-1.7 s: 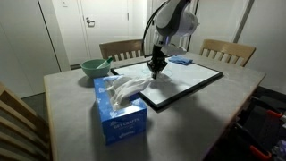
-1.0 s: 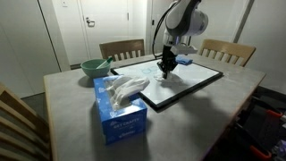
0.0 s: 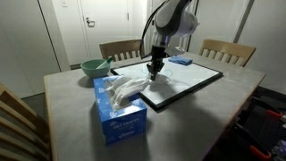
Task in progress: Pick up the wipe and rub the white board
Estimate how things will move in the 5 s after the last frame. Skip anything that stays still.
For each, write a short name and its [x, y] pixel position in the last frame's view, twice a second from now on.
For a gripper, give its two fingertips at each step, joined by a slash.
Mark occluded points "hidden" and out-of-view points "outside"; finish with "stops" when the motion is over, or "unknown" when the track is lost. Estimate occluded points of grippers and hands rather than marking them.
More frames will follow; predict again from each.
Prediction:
white tissue wipe: [156, 79] [161, 78] [166, 77] [170, 76] [172, 76] [176, 74] [177, 74] [175, 75] [178, 73] [173, 76] [174, 74]
gripper: [153, 79]/[153, 79] [150, 79]/[150, 79] [158, 79]/[158, 79] [167, 77]/[167, 77] [167, 76]/[167, 76] [173, 74]/[173, 74] [176, 73]/[176, 73] [170, 76]/[170, 76] [179, 71]/[179, 71] [170, 75]/[170, 75] [172, 74]/[172, 74]

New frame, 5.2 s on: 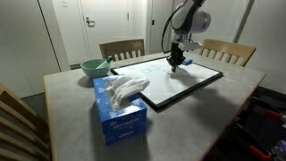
white tissue wipe: [176, 72] [172, 74] [172, 73] [172, 71] [171, 70] [174, 70] [179, 69] [176, 69] [173, 69] [167, 71] [169, 70]
gripper: [174, 72]/[174, 72] [170, 74]/[170, 74] [174, 76]/[174, 76] [174, 72]/[174, 72] [167, 70]/[167, 70] [173, 70]/[173, 70] [176, 68]/[176, 68] [164, 71]/[164, 71] [170, 69]/[170, 69] [164, 72]/[163, 72] [166, 70]/[166, 70]

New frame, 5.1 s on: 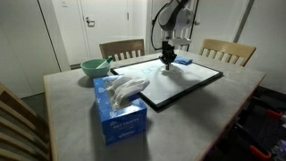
white tissue wipe: [170, 70] [172, 70] [169, 74] [173, 71] [165, 72] [171, 76] [175, 72] [170, 74] [181, 76] [175, 74] [163, 72]
gripper: [168, 70]/[168, 70] [168, 69]/[168, 70] [167, 75]/[167, 75] [171, 70]/[171, 70] [163, 72]/[163, 72] [168, 77]/[168, 77] [174, 71]/[174, 71] [165, 75]/[165, 75] [178, 76]/[178, 76] [173, 74]/[173, 74] [159, 72]/[159, 72]

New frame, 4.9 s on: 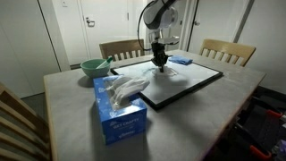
white tissue wipe: [164, 72] [160, 70] [155, 69] [157, 68] [147, 73] [158, 68] [154, 71] [154, 72] [157, 70] [157, 69] [151, 69]
gripper: [163, 72]/[163, 72] [151, 73]/[151, 74] [153, 69]/[152, 69] [154, 68]/[154, 68] [145, 74]/[145, 74] [157, 68]/[157, 68] [153, 71]/[153, 71] [151, 73]/[150, 74] [157, 69]/[157, 69] [154, 69]/[154, 69] [145, 70]/[145, 70]

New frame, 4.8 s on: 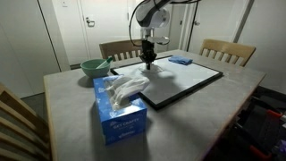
white tissue wipe: [151, 69] [151, 68] [150, 67] [148, 68] [145, 69] [145, 69] [144, 69] [143, 69] [144, 69] [144, 70] [141, 74]
gripper: [149, 69]/[149, 69] [140, 71]/[140, 71] [145, 68]/[145, 68] [146, 67]/[146, 67] [144, 70]/[144, 70] [143, 69]/[143, 69] [141, 69]/[141, 69] [141, 69]/[141, 69] [142, 69]/[142, 69] [142, 69]/[142, 69] [139, 76]/[139, 76]

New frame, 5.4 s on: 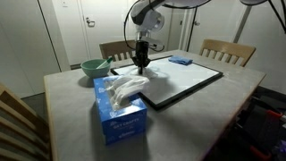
white tissue wipe: [143, 74] [143, 73] [144, 72] [150, 72] [150, 72] [147, 73] [154, 70] [156, 69] [148, 71] [147, 71] [154, 68]
gripper: [141, 74]/[141, 74] [141, 73]/[141, 73] [142, 73]/[142, 73] [149, 71]/[149, 71] [149, 72]/[149, 72] [142, 74]/[142, 75] [150, 71]/[150, 71] [157, 69]/[157, 69] [143, 72]/[143, 72] [143, 71]/[143, 71] [152, 67]/[152, 67]

